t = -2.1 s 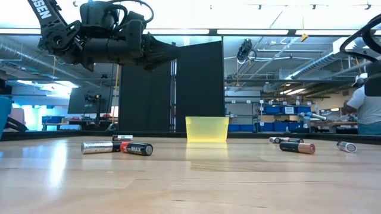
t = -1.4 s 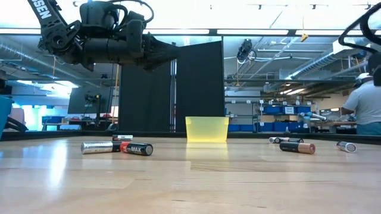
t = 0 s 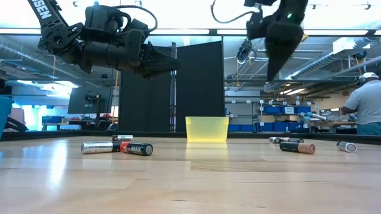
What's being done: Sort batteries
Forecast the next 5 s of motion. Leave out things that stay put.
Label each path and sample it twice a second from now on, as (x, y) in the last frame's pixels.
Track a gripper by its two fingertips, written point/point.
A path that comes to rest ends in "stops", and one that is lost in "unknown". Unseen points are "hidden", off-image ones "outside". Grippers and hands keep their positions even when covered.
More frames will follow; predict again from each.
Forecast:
silver battery: (276, 140) (276, 140) (276, 140) (276, 140) (268, 140) (257, 136) (231, 109) (193, 46) (192, 38) (190, 33) (188, 31)
robot's left gripper: (180, 66)/(180, 63) (180, 71)/(179, 68) (179, 72)/(179, 68) (179, 73)/(179, 70) (179, 73)/(179, 70) (179, 73)/(179, 70) (175, 57)/(175, 53) (180, 36)/(177, 30) (186, 34)/(184, 24) (196, 25)/(195, 18) (193, 24)/(192, 22)
robot's right gripper: (270, 81)/(269, 81) (271, 106)/(266, 105) (280, 124)/(274, 122) (278, 134)/(273, 132) (276, 142)/(271, 140) (267, 141)/(265, 140) (234, 116)/(234, 115) (195, 57)/(195, 58) (192, 44)/(193, 46) (192, 43)/(192, 44) (192, 44)/(193, 48)

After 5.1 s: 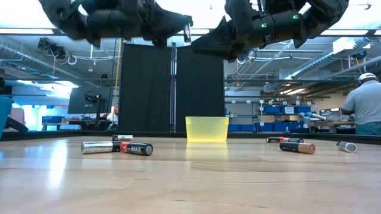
silver battery: (187, 31) (145, 34) hidden hidden hidden hidden hidden hidden hidden hidden hidden
blue plastic bin: (4, 117) (4, 117) (4, 117) (4, 117) (5, 120) (11, 122) (19, 123) (30, 123) (40, 121) (38, 121) (34, 122)
robot's left gripper: (192, 22)/(191, 20) (165, 29)/(163, 27) (59, 51)/(55, 47) outside outside outside outside (63, 93)/(62, 93) (17, 113)/(17, 113) outside outside
robot's right gripper: (192, 46)/(194, 51) (196, 62)/(198, 65) (197, 65)/(198, 66) (198, 68)/(198, 68) (198, 67)/(198, 67) (198, 67)/(198, 67) (198, 67)/(198, 68) (205, 65)/(205, 65) (211, 61)/(211, 61) stops

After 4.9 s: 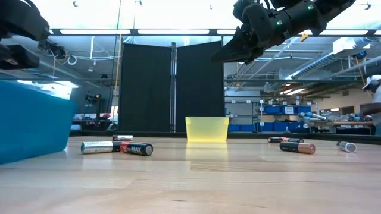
black and copper battery: (297, 147) (297, 147) (297, 147) (297, 147) (297, 147) (297, 147) (297, 147) (297, 147) (297, 147) (299, 147) (321, 90)
blue plastic bin: (35, 122) (33, 122) (31, 122) (26, 123) stops
robot's left gripper: outside outside outside outside (36, 45)/(36, 45) (125, 28)/(125, 28) (148, 43)/(148, 43) (150, 42)/(150, 42) (150, 43)/(150, 42) (150, 44)/(150, 44) (157, 52)/(157, 52)
robot's right gripper: (211, 61)/(212, 61) (211, 61)/(211, 61) (212, 63)/(212, 63) (214, 67)/(214, 67) (225, 75)/(225, 75) (257, 91)/(258, 93) (273, 112)/(275, 113) (284, 126)/(289, 127) (283, 139)/(290, 139) (289, 153)/(294, 151) (292, 88)/(294, 90)

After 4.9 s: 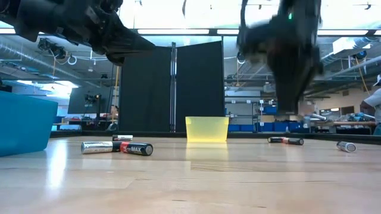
black and copper battery: (296, 108) (370, 52) hidden hidden hidden hidden hidden hidden hidden hidden hidden
robot's left gripper: (154, 49)/(154, 49) (162, 67)/(162, 67) (168, 68)/(168, 67) (168, 71)/(168, 71) (168, 71)/(168, 71) (168, 75)/(168, 75) (167, 79)/(167, 79) (165, 85)/(165, 85) stops
robot's right gripper: (286, 114)/(289, 114) outside outside outside outside (315, 96)/(315, 96) (289, 118)/(288, 117) (273, 131)/(270, 130) (278, 139)/(275, 138) (275, 138)/(274, 138) (266, 125)/(266, 125)

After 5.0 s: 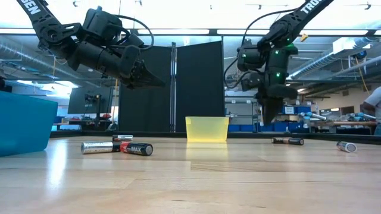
black and red battery: (282, 140) (282, 140) (279, 140) (278, 140) (256, 139) (236, 139) (230, 139) (229, 139) (233, 139) (236, 139) (238, 139)
robot's right gripper: (266, 125)/(266, 125) (283, 130)/(278, 130) (285, 141)/(281, 139) (285, 143)/(280, 141) (271, 138)/(267, 136) (243, 120)/(241, 119) (241, 124)/(239, 123) (230, 130)/(230, 130) (240, 139)/(240, 139) (245, 128)/(243, 128) (244, 136)/(238, 133)

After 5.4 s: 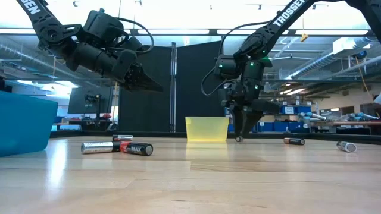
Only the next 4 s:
black and red battery: (239, 139) (244, 139) (244, 136) (204, 90) hidden hidden hidden hidden hidden
robot's right gripper: (243, 136)/(237, 135) (247, 141)/(241, 139) (246, 138)/(244, 137) (205, 90)/(204, 90) (203, 119)/(202, 118) (205, 129)/(204, 129) (204, 134)/(204, 134) (202, 133)/(201, 132) (199, 90)/(199, 90)

